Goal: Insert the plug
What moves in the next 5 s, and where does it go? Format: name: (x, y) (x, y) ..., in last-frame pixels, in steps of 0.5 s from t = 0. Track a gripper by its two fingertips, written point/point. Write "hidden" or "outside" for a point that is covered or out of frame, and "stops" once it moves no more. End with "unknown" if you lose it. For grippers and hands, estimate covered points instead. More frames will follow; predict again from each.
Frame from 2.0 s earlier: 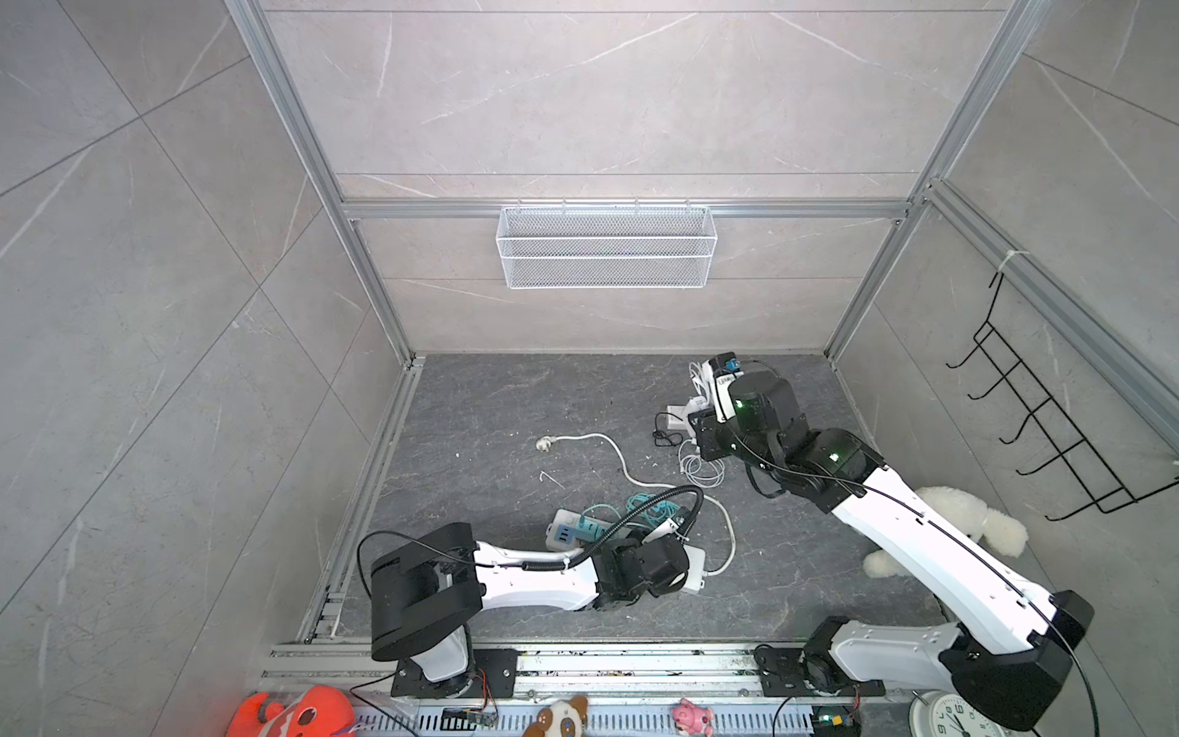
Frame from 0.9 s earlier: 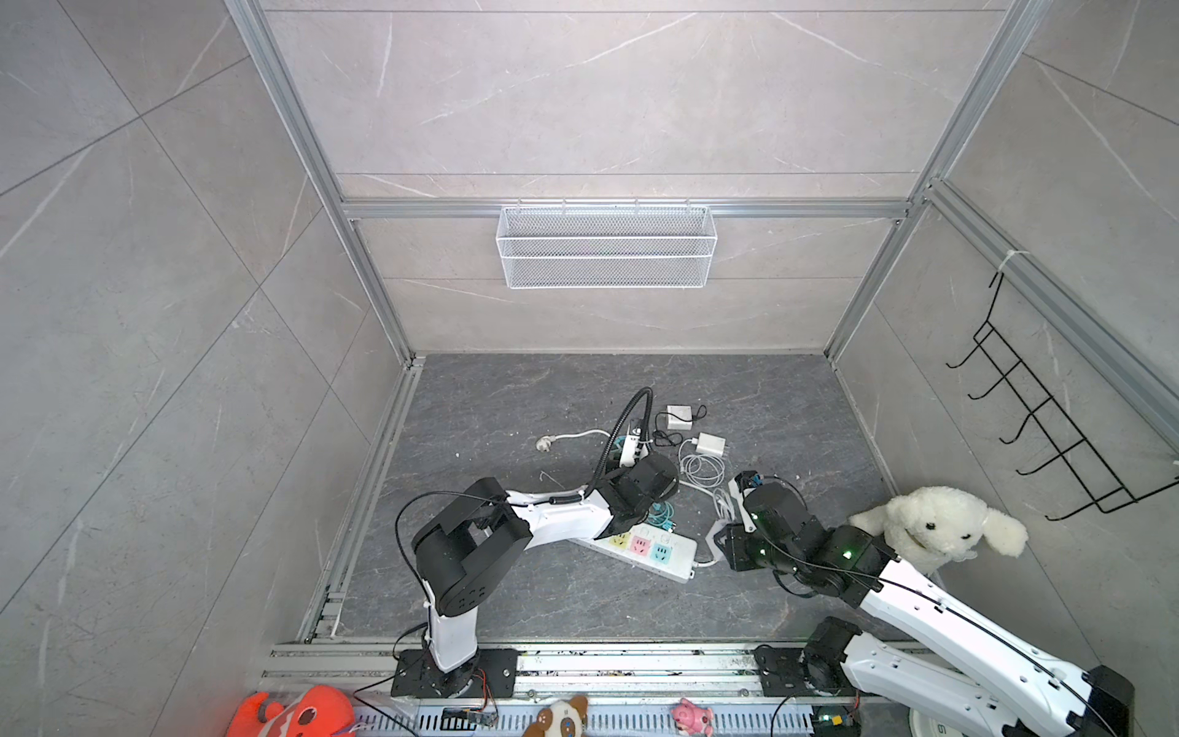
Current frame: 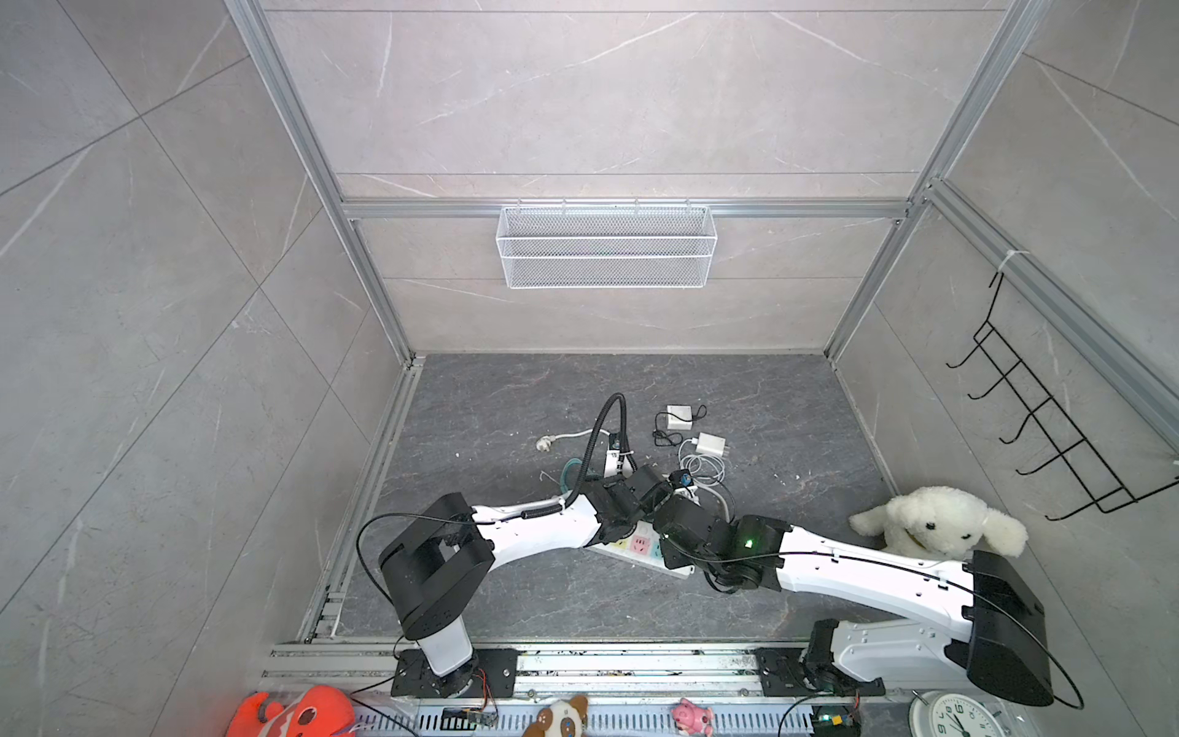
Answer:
robot's left gripper: (600, 483)/(638, 482) (608, 471)/(655, 472) (618, 474)/(663, 469) (581, 445)/(627, 438) (519, 475)/(562, 461) (513, 480)/(556, 465) (505, 482)/(547, 466) (504, 484)/(546, 468) (501, 484)/(544, 469) (496, 484)/(540, 468) (492, 485)/(536, 468)
robot's right gripper: (664, 532)/(678, 529) (663, 527)/(678, 525) (667, 528)/(681, 526) (641, 532)/(656, 529) (620, 527)/(636, 528) stops

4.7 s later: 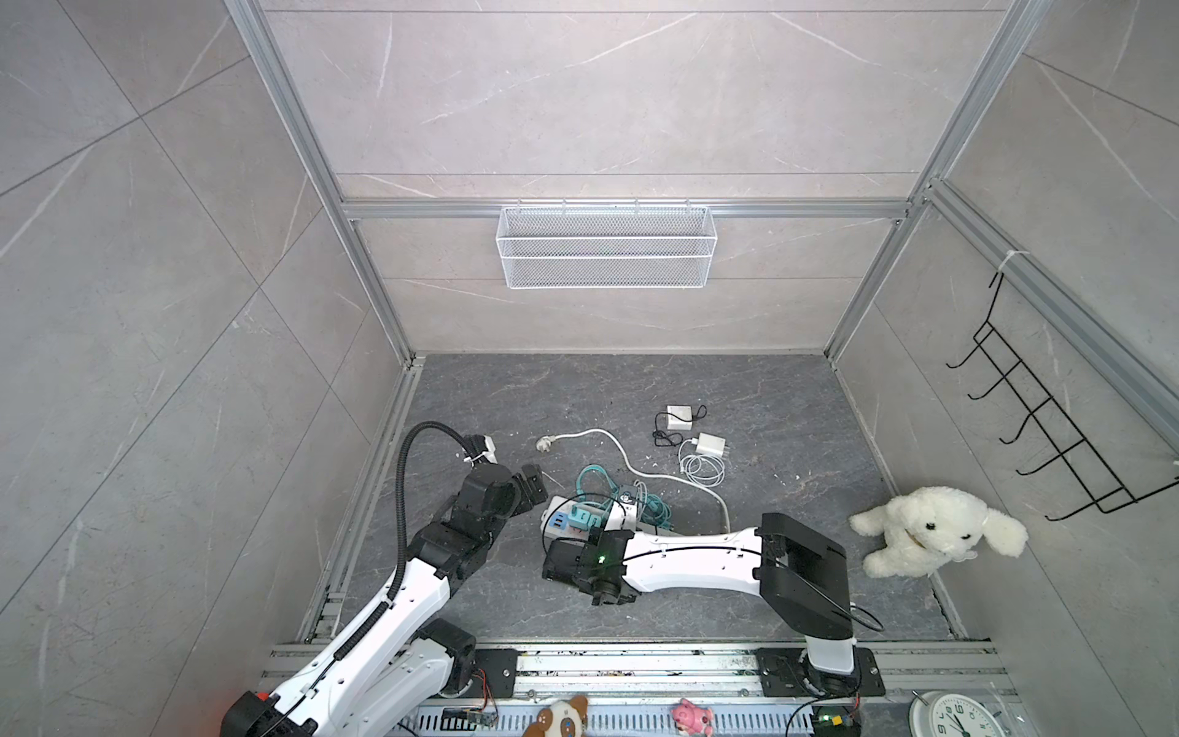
robot's left gripper: (493, 485)/(537, 469) (489, 484)/(534, 468) (484, 485)/(529, 468) (482, 484)/(527, 467) (479, 484)/(525, 467) (477, 484)/(523, 467) (479, 485)/(525, 468) (480, 484)/(526, 467) (485, 480)/(531, 465) (505, 442)/(552, 433) (555, 450)/(601, 453)
robot's right gripper: (616, 523)/(630, 526) (614, 524)/(628, 527) (614, 527)/(629, 530) (612, 528)/(626, 530) (610, 527)/(625, 528) (606, 525)/(621, 525) (607, 529)/(621, 529) (603, 568)/(627, 566) (625, 570)/(650, 568) (679, 554)/(705, 559) (684, 538)/(706, 545)

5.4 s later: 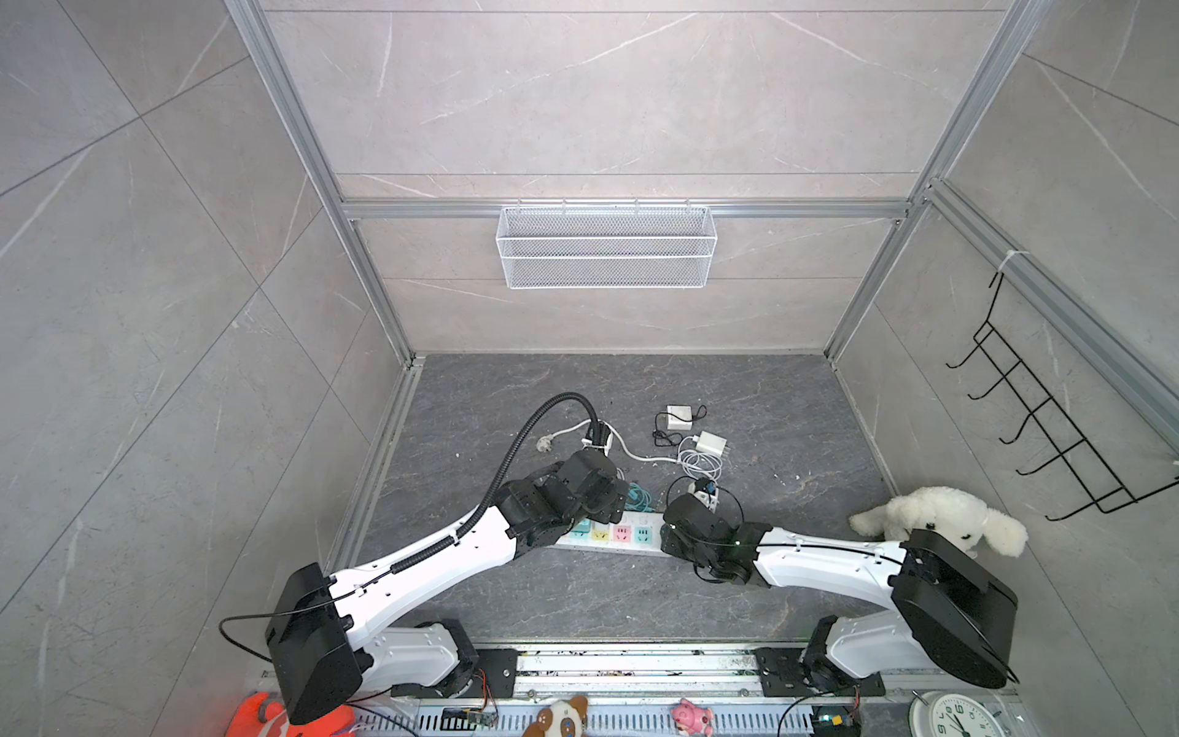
white power strip: (597, 531) (564, 529) stops
robot's left gripper: (581, 474)/(621, 487) (554, 492)/(589, 501) (562, 519)/(593, 527) (556, 513)/(586, 519) (561, 508)/(589, 513) (564, 507)/(591, 511) (562, 511)/(589, 512) (569, 511)/(593, 512) (567, 513)/(597, 514) (561, 516)/(597, 520) (578, 503)/(618, 512)
robot's right gripper: (661, 531)/(680, 537) (626, 519)/(643, 523) (625, 521)/(641, 525) (629, 524)/(646, 528) (630, 525)/(646, 528) (630, 525)/(646, 528) (630, 525)/(646, 528) (631, 525)/(647, 529) (633, 526)/(650, 530) (637, 517)/(657, 520) (677, 456)/(700, 461)

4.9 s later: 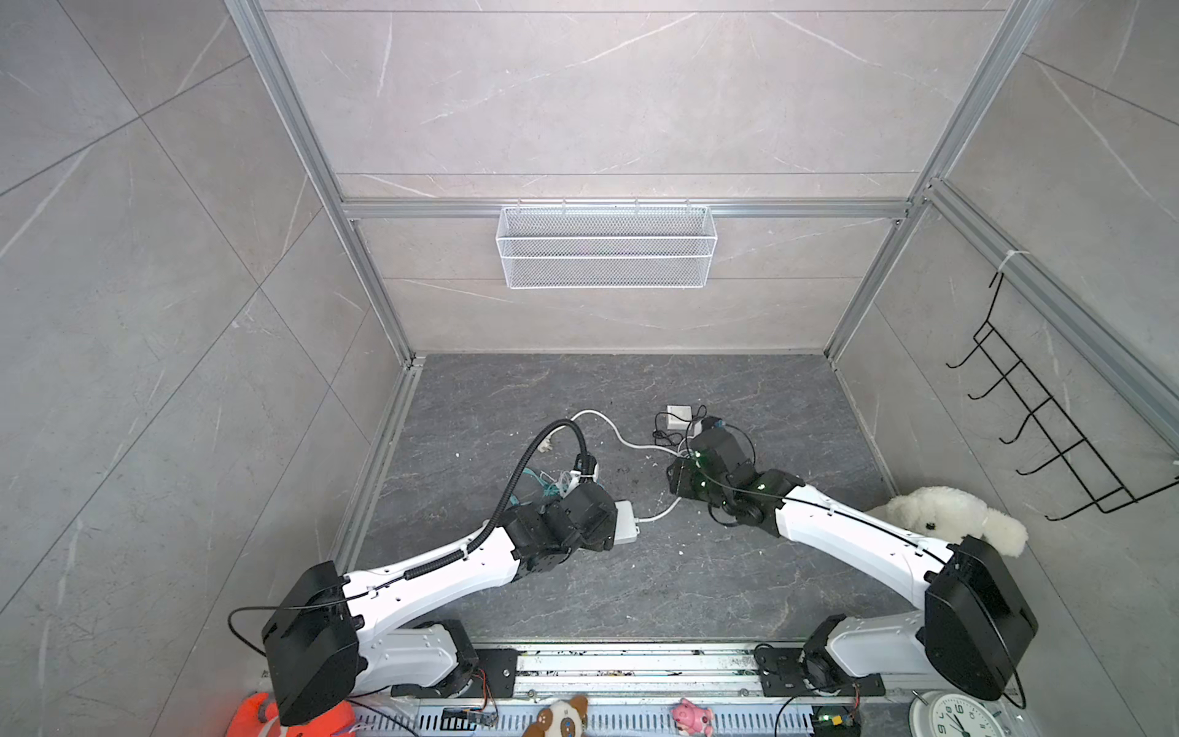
white charger with black cable: (678, 418) (678, 418) (678, 418) (678, 418) (678, 418) (678, 418) (678, 418) (675, 431) (667, 465) stops
robot's left gripper: (571, 510)/(610, 517) (622, 464)/(662, 477) (636, 442)/(675, 450) (612, 437)/(650, 442) (646, 404)/(678, 419) (659, 405)/(685, 426) (644, 425)/(670, 446) (617, 423)/(647, 446) (609, 432)/(639, 455) (646, 456)/(666, 490) (663, 459)/(667, 498)
robot's right gripper: (667, 471)/(689, 475) (711, 422)/(734, 428) (702, 424)/(725, 427) (696, 428)/(719, 429) (704, 420)/(724, 429) (720, 409)/(738, 422) (703, 390)/(717, 402) (659, 402)/(674, 411) (648, 442)/(665, 449) (682, 460)/(704, 467) (721, 487)/(744, 497)

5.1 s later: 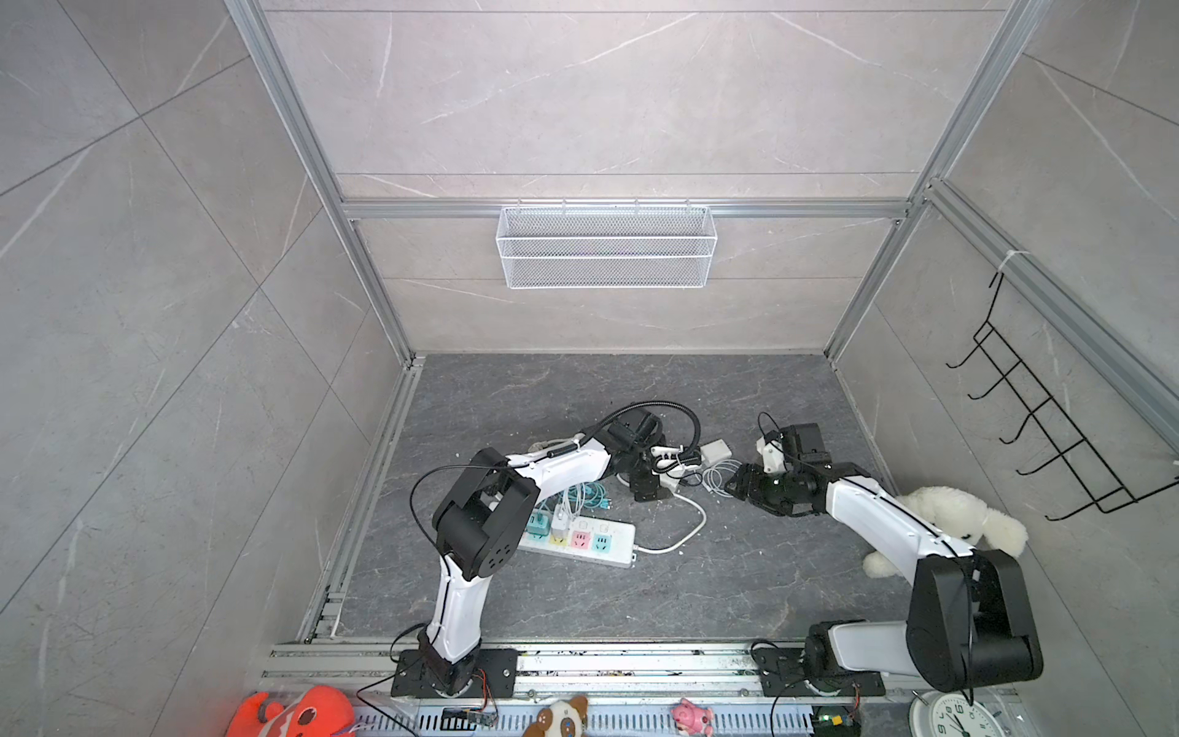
white charger with black cable: (670, 474) (670, 474) (670, 474) (670, 474) (671, 474) (673, 474) (676, 469) (689, 431) (680, 335) (709, 416) (698, 481)
robot's left gripper: (670, 458)/(672, 496) (673, 461)/(670, 497) (669, 454)/(666, 488) (668, 462)/(665, 492) (667, 467)/(665, 493) (671, 466)/(670, 492) (671, 467)/(671, 488) (683, 425)/(689, 445) (674, 332)/(692, 349) (699, 409)/(714, 431) (688, 469)/(702, 497)
robot's right gripper: (725, 488)/(748, 498) (731, 490)/(754, 500) (735, 492)/(758, 503) (736, 492)/(758, 503) (736, 492)/(758, 502) (736, 494)/(757, 504) (738, 490)/(759, 501) (738, 489)/(759, 500) (738, 471)/(755, 481) (756, 482)/(773, 493) (753, 397)/(763, 409)

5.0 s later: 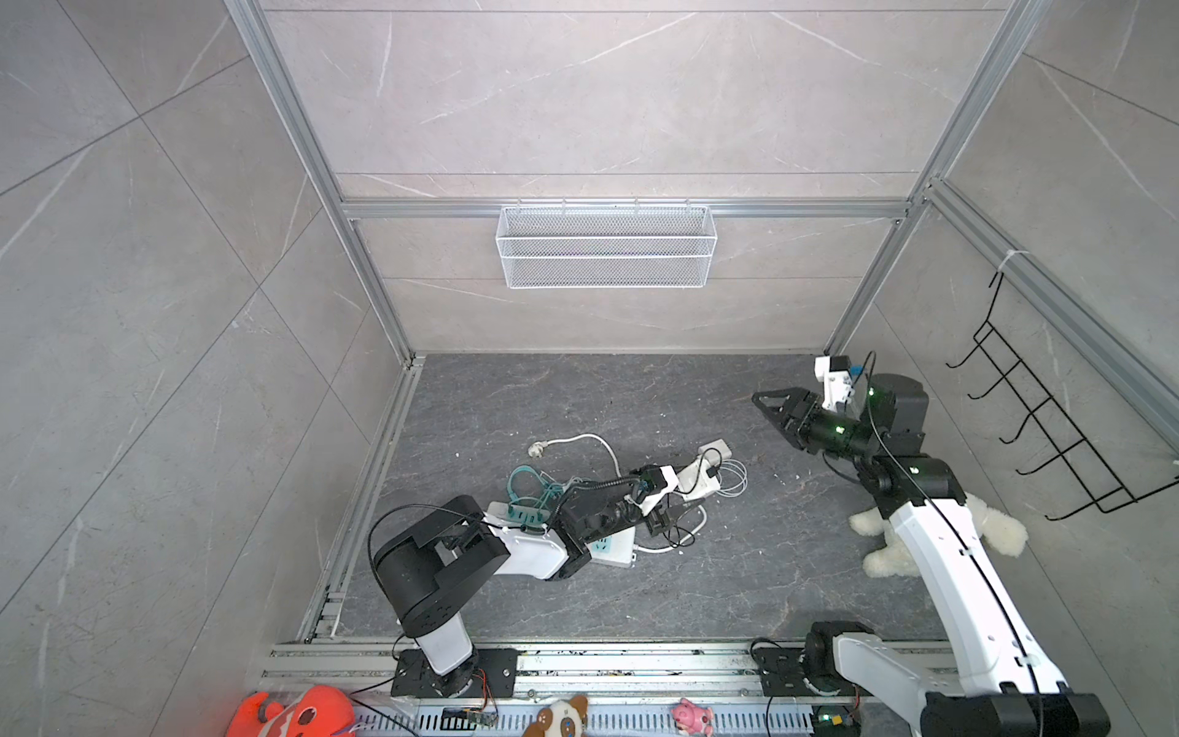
white charger with black cable: (698, 481) (695, 481) (698, 464) (702, 462) (707, 460) (709, 459) (709, 459) (709, 459) (718, 461) (731, 466) (739, 468)
robot's left gripper: (688, 469)/(702, 497) (684, 472)/(698, 500) (689, 456)/(704, 483) (702, 447)/(717, 474) (702, 448)/(717, 474) (704, 449)/(719, 476) (706, 451)/(720, 478) (707, 450)/(722, 477) (696, 437)/(720, 476) (625, 409)/(660, 440) (595, 438)/(628, 463)
robot's right gripper: (753, 397)/(763, 409) (695, 429)/(704, 428) (727, 488)/(743, 485) (724, 473)/(741, 472) (725, 464)/(742, 463) (720, 461)/(738, 460) (717, 460)/(734, 458) (713, 462)/(728, 461) (719, 462)/(731, 460) (740, 462)/(755, 461) (725, 418)/(740, 415)

